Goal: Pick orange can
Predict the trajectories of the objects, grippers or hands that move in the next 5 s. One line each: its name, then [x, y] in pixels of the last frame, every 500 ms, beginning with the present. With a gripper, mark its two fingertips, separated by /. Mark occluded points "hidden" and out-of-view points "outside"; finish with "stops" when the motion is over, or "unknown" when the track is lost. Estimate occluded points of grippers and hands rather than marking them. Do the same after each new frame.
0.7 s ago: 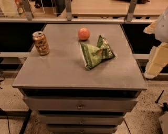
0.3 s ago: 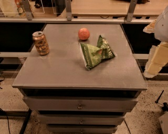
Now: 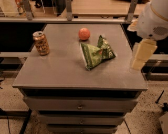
orange can: [41, 43] [41, 43] [41, 43] [41, 43] [41, 43] [41, 43] [41, 43] [41, 43] [41, 43] [41, 41] [41, 38]
robot gripper: [133, 71]/[129, 29] [104, 64]/[100, 26] [80, 60]/[78, 26] [60, 58]/[59, 27] [47, 56]/[47, 27] [39, 54]/[39, 26] [37, 52]/[36, 26] [37, 51]/[35, 26] [38, 48]/[37, 30] [38, 44]/[38, 32] [39, 41]/[39, 30]

